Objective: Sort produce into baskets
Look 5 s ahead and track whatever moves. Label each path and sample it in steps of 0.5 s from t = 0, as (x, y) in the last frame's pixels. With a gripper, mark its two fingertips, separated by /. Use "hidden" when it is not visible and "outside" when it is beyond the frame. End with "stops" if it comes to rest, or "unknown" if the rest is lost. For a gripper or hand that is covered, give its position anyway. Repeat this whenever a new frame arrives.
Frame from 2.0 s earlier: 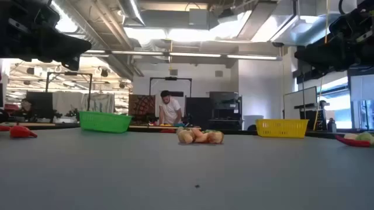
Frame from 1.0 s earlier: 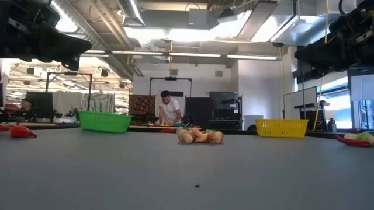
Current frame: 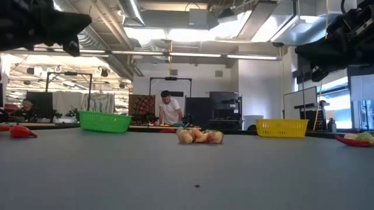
robot's left gripper: (91, 18)/(90, 17) (98, 18)/(97, 17) (109, 38)/(109, 37) (110, 42)/(110, 41) (110, 42)/(110, 41) (110, 42)/(110, 41) (110, 42)/(110, 41) (110, 42)/(110, 41) (110, 45)/(110, 44) (112, 50)/(112, 49) (112, 50)/(112, 49)
robot's right gripper: (296, 51)/(295, 53) (287, 57)/(286, 59) (268, 73)/(268, 74) (239, 85)/(239, 86) (222, 112)/(222, 113) (214, 129)/(214, 129) (212, 141)/(212, 140) (228, 108)/(228, 108) (255, 83)/(255, 83) (273, 96)/(274, 96) (272, 118)/(273, 118)

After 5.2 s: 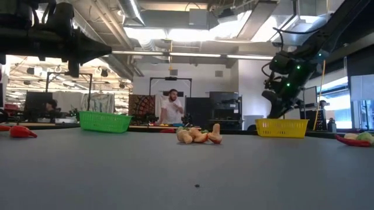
small green vegetable: (206, 133) (206, 133) (206, 133) (206, 133) (206, 133) (206, 132) (224, 124) (252, 111) (270, 113) hidden hidden
robot's right gripper: (270, 120)/(271, 120) (265, 117)/(270, 117) (226, 81)/(228, 86) (212, 83)/(210, 87) (204, 131)/(203, 132) (202, 139)/(202, 139) (220, 105)/(220, 105) (255, 105)/(257, 105) (273, 114)/(274, 114) (273, 118)/(278, 118) (244, 101)/(250, 104)

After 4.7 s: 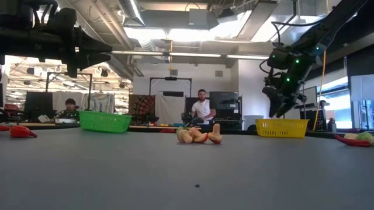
red-capped mushroom: (215, 135) (215, 135) (215, 135) (215, 134) (214, 128) (206, 97) (192, 74) (186, 69) (183, 63) (180, 59) (174, 55)
robot's left gripper: (111, 57)/(112, 50) (111, 58)/(112, 50) (111, 57)/(112, 51) (111, 60)/(112, 53) (111, 60)/(112, 53) (111, 58)/(112, 51) (126, 44)/(127, 36) (158, 47)/(160, 39) (182, 57)/(185, 50) (186, 58)/(188, 52) (187, 56)/(187, 56)
robot's right gripper: (268, 116)/(276, 116) (231, 92)/(234, 97) (224, 75)/(221, 82) (214, 119)/(211, 121) (214, 142)/(213, 142) (200, 97)/(200, 97) (187, 76)/(187, 77) (180, 71)/(181, 72) (177, 62)/(177, 63) stops

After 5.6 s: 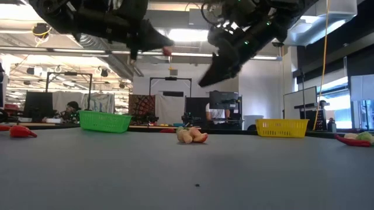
red-capped mushroom: (165, 50) (133, 71) (110, 88) (98, 102) (96, 112) (98, 119) (100, 125) stops
robot's left gripper: (172, 44)/(172, 44) (139, 66)/(139, 66) (114, 85)/(114, 85) (102, 104)/(103, 104) (101, 108)/(101, 108) (100, 107)/(105, 109) (129, 91)/(135, 90) (150, 84)/(155, 80) (171, 100)/(176, 99) (179, 123)/(185, 123) (179, 129)/(181, 129)
robot's right gripper: (201, 86)/(203, 88) (216, 101)/(218, 101) (209, 94)/(210, 95) (208, 93)/(209, 94) (208, 93)/(209, 94) (208, 93)/(209, 94) (204, 90)/(206, 91) (199, 85)/(201, 87) (196, 84)/(199, 86) (198, 86)/(201, 88) (199, 87)/(201, 88)

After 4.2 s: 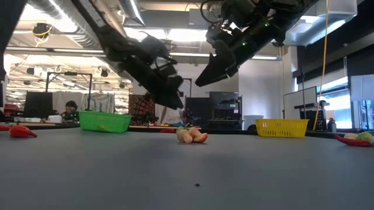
pale green vegetable: (181, 131) (181, 131) (179, 127) (168, 105) (146, 90) (120, 97) (112, 118) (112, 125) stops
robot's left gripper: (178, 109)/(183, 108) (178, 129)/(183, 128) (179, 129)/(180, 129) (174, 115)/(175, 115) (141, 79)/(141, 79) (115, 98)/(115, 98) (111, 107)/(113, 108) (123, 94)/(128, 93) (144, 82)/(146, 79) (162, 78)/(163, 73) (179, 114)/(181, 111)
robot's right gripper: (197, 84)/(199, 86) (199, 87)/(201, 89) (199, 87)/(201, 88) (210, 98)/(212, 98) (215, 102)/(216, 101) (214, 101)/(216, 101) (214, 101)/(216, 101) (214, 101)/(215, 101) (210, 97)/(211, 98) (206, 94)/(208, 96) (207, 94)/(208, 96)

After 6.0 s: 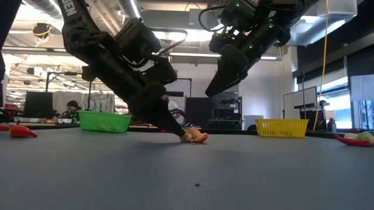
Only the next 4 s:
beige garlic bulb: (185, 136) (166, 123) (146, 110) (134, 108) (124, 108) (114, 109) (109, 123) stops
robot's left gripper: (182, 136)/(182, 136) (171, 121)/(171, 121) (139, 108)/(139, 108) (134, 89)/(134, 89) (119, 83)/(119, 83) (110, 104)/(110, 104) (107, 107)/(111, 108) (119, 100)/(122, 100) (134, 92)/(137, 91)

